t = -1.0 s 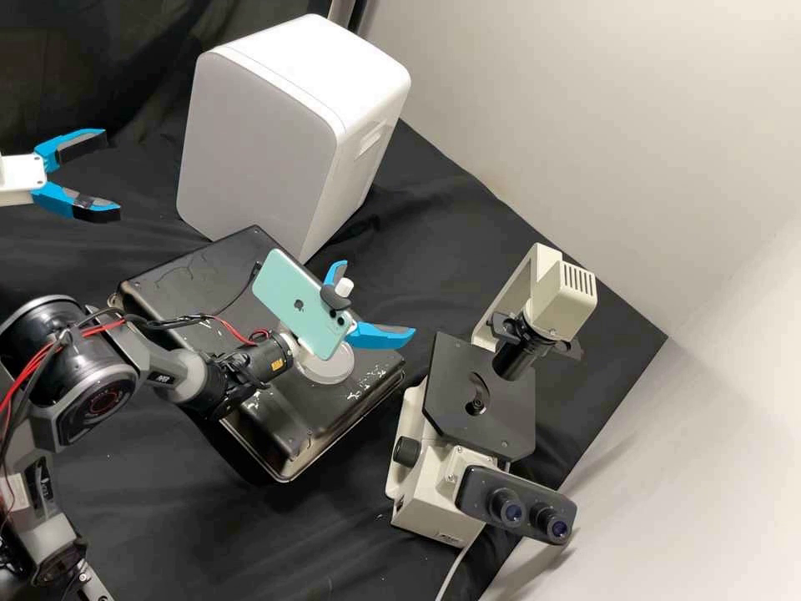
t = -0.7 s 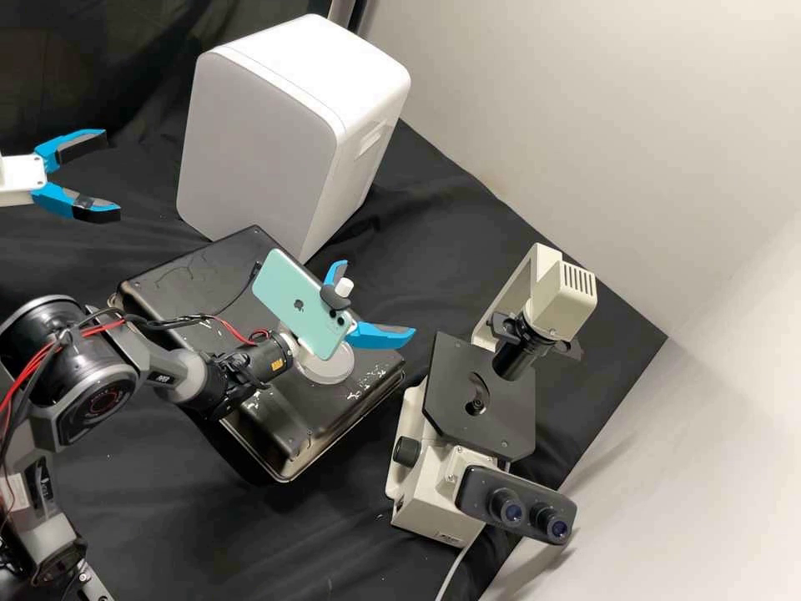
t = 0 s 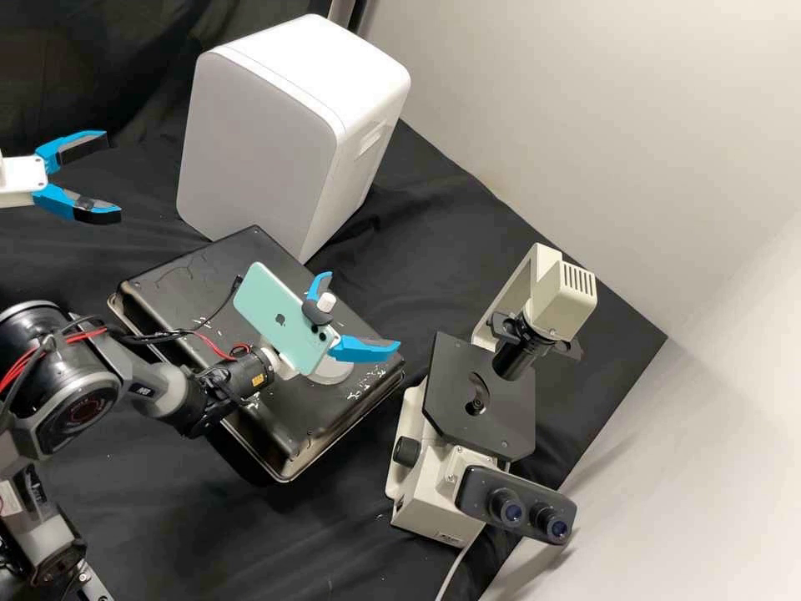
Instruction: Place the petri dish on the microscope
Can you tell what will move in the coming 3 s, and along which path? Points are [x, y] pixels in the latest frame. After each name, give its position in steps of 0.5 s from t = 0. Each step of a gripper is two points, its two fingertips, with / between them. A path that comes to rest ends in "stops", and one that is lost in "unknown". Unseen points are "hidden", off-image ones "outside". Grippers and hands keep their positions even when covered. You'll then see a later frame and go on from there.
right gripper: [330, 274]/[400, 346] [318, 281]/[387, 353] [315, 307]/[384, 375] [313, 311]/[380, 380] [310, 314]/[377, 386] [311, 315]/[377, 385] [319, 318]/[378, 379]

